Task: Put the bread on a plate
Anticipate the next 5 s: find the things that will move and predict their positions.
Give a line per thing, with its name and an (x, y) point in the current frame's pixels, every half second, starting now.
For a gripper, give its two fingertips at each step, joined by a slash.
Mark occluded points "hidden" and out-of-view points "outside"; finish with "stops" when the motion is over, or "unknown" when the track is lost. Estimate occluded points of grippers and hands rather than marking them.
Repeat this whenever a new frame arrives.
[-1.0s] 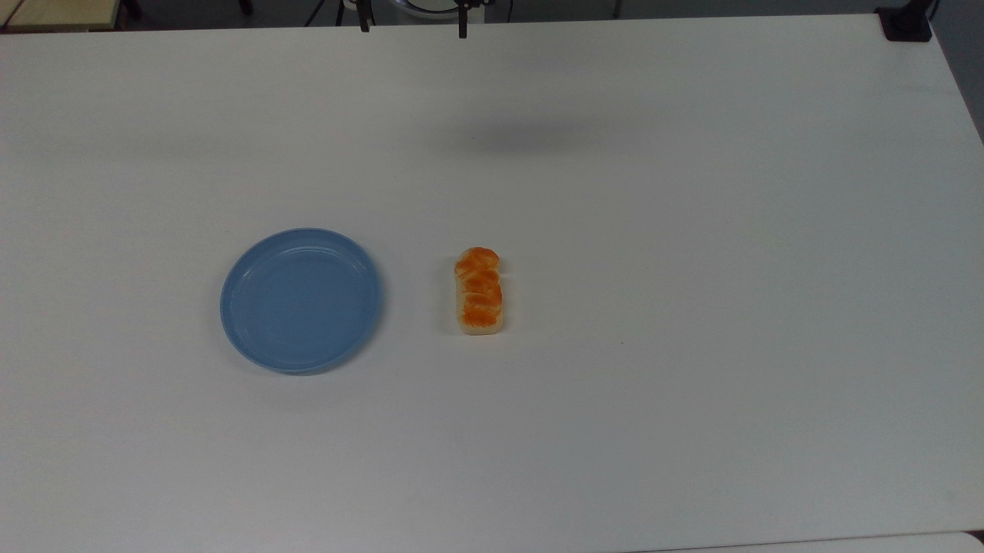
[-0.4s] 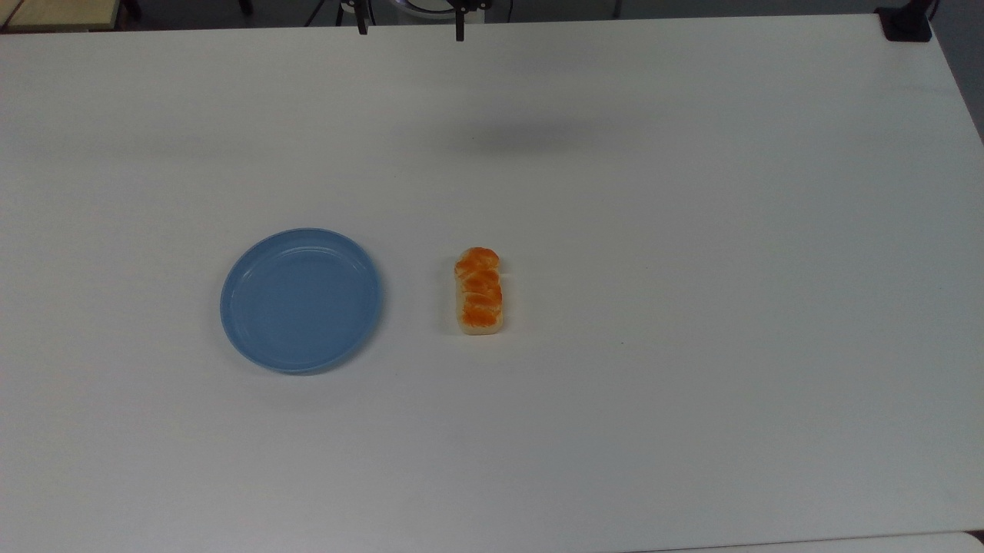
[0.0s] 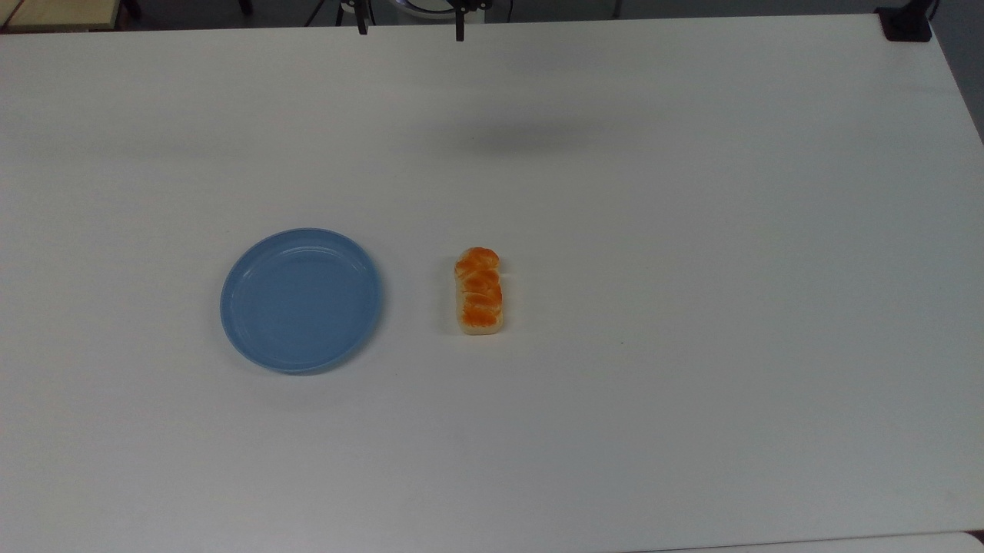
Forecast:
golden bread roll: (480, 290) (480, 290) (480, 290) (480, 290) (480, 290) (480, 290) (479, 291) (472, 293) (423, 291) (323, 278) (335, 284)
gripper: (367, 31)/(454, 37) (367, 33)/(454, 39) (374, 54)/(459, 59) (408, 157)/(488, 160) (441, 249)/(512, 249) (455, 278)/(519, 276) (455, 280)/(514, 279) (455, 289)/(495, 289) (419, 287)/(457, 286) (295, 272)/(335, 270) (281, 278)/(347, 274)

